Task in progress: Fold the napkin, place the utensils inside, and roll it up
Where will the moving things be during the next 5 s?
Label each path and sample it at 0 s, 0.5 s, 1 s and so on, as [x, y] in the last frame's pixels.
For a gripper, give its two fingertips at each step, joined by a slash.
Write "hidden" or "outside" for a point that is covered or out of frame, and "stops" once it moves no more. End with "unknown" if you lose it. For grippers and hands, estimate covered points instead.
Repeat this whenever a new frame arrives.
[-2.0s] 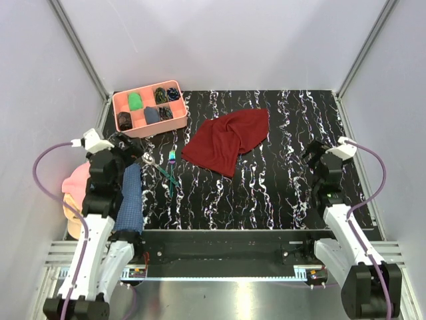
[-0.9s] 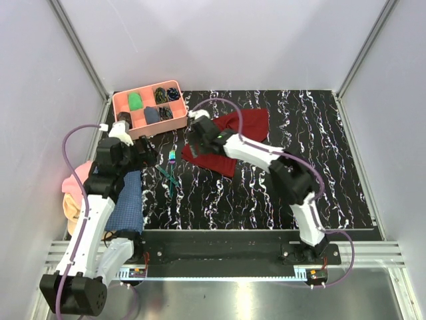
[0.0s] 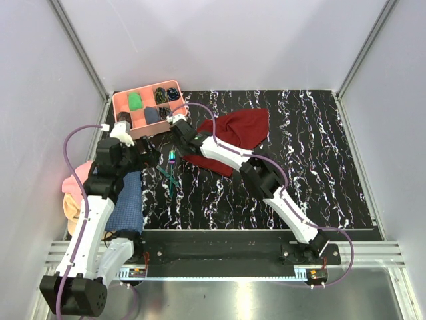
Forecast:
red cloth napkin: [227, 139] [227, 139] [227, 139] [227, 140] [231, 142] [237, 146] [239, 149] [239, 149] [239, 149] [238, 150] [235, 151]
robot's left gripper: [138, 157]/[159, 153] [140, 157]/[161, 154] [140, 158]/[161, 154] [141, 158]/[161, 154] [141, 158]/[162, 154] [142, 158]/[162, 154] [142, 158]/[162, 154] [142, 158]/[163, 154] [142, 158]/[163, 154] [144, 158]/[164, 154] [176, 171]/[193, 169]
robot's right gripper: [182, 151]/[189, 147] [184, 149]/[184, 149] [182, 143]/[182, 143] [185, 150]/[190, 147] [200, 162]/[206, 160] [213, 177]/[223, 172] [201, 175]/[208, 171] [201, 175]/[207, 172] [202, 172]/[202, 172] [201, 165]/[201, 165] [245, 157]/[245, 157]

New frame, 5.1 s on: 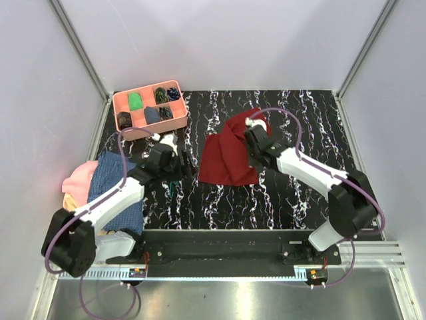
red cloth napkin: [235, 151] [236, 151] [236, 151] [236, 151] [238, 152] [240, 151] [243, 152] [250, 161] stops
robot's left gripper: [179, 173]/[195, 171] [195, 179]/[206, 178] [198, 176]/[203, 176] [200, 177]/[206, 177] [202, 177]/[202, 177] [199, 157]/[199, 157] [182, 129]/[183, 129] [194, 180]/[213, 180] [202, 182]/[216, 182] [204, 184]/[213, 184] [209, 184]/[210, 184]
robot's right gripper: [253, 160]/[253, 160] [264, 164]/[264, 164] [265, 164]/[265, 164] [265, 163]/[265, 163] [265, 163]/[265, 163] [276, 140]/[276, 140] [305, 109]/[305, 109] [296, 151]/[296, 151] [292, 151]/[292, 151] stops

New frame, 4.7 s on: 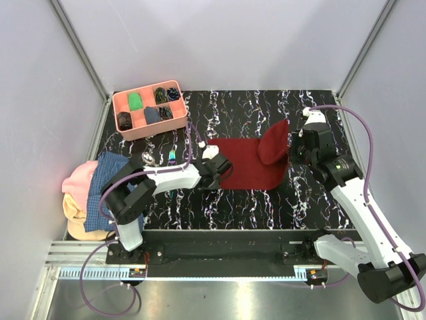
red cloth napkin: [250, 161] [250, 159] [247, 150] [259, 151] [272, 138] [279, 110] [264, 139] [261, 156] [279, 144] [282, 142] [282, 142]
robot's left gripper: [205, 184]/[213, 184] [209, 183]/[209, 183] [200, 133]/[200, 133] [180, 106]/[180, 106] [195, 97]/[195, 97] [168, 85]/[168, 85] [182, 80]/[182, 80] [194, 112]/[207, 104] [196, 97]/[212, 91] [167, 128]/[188, 127] [156, 134]/[178, 134]
robot's right gripper: [290, 150]/[290, 150] [290, 149]/[290, 149] [306, 116]/[306, 116] [363, 91]/[363, 91] [327, 89]/[327, 89] [402, 92]/[402, 92] [347, 82]/[347, 82] [311, 102]/[327, 105] [298, 123]/[314, 130] [239, 161]/[250, 160] [218, 182]/[225, 179]

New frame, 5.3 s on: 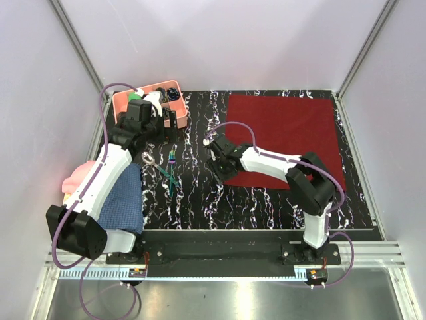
red cloth napkin: [282, 142] [282, 142] [281, 143] [275, 149] [268, 155] [268, 155] [268, 155] [268, 155] [267, 155] [262, 158] [259, 161]
robot's left gripper: [156, 134]/[178, 134] [156, 134]/[178, 134] [156, 134]/[179, 134] [155, 134]/[178, 134] [150, 133]/[173, 131] [148, 133]/[170, 130] [147, 133]/[169, 130] [148, 132]/[170, 129] [149, 132]/[170, 129] [148, 132]/[169, 128] [143, 131]/[163, 125]
robot's right gripper: [218, 183]/[224, 179] [221, 184]/[226, 181] [222, 182]/[224, 181] [214, 188]/[214, 188] [211, 183]/[211, 183] [206, 194]/[210, 192] [203, 200]/[209, 196] [201, 196]/[207, 192] [203, 195]/[206, 193] [199, 198]/[199, 198] [200, 200]/[200, 200]

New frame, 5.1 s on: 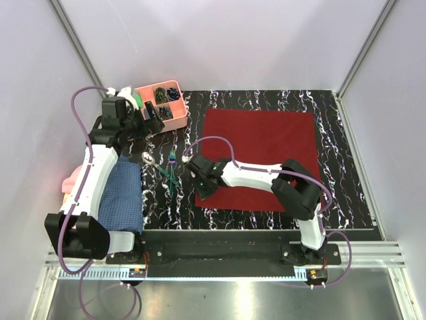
red cloth napkin: [258, 161] [258, 161] [258, 161] [258, 161] [256, 163] [258, 161] [266, 157] [273, 152] [278, 148] [280, 146] [282, 145]
robot's right gripper: [202, 198]/[202, 198] [204, 194]/[210, 191] [196, 209]/[202, 202] [196, 208]/[200, 202] [196, 204]/[196, 204] [202, 191]/[202, 191] [249, 158]/[249, 158] [277, 145]/[277, 145] [299, 133]/[299, 133] [306, 128]/[306, 128] [310, 123]/[310, 123]

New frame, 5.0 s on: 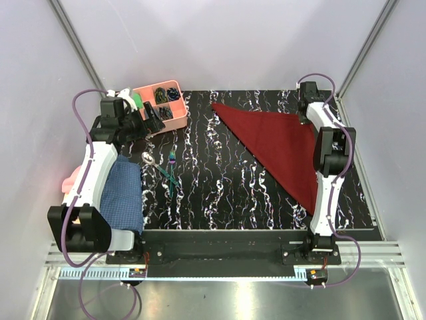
robot's left gripper: [144, 132]/[163, 125] [144, 133]/[164, 126] [145, 133]/[164, 126] [145, 133]/[164, 126] [145, 133]/[164, 126] [131, 131]/[153, 125] [116, 131]/[139, 124] stops
robot's right gripper: [310, 123]/[310, 123] [309, 119]/[309, 119] [309, 118]/[309, 118] [308, 116]/[312, 115] [299, 112]/[317, 109] [201, 156]/[215, 151] [169, 180]/[180, 172] [168, 186]/[176, 179] [170, 183]/[174, 179] [171, 182]/[171, 182] [180, 179]/[180, 179]

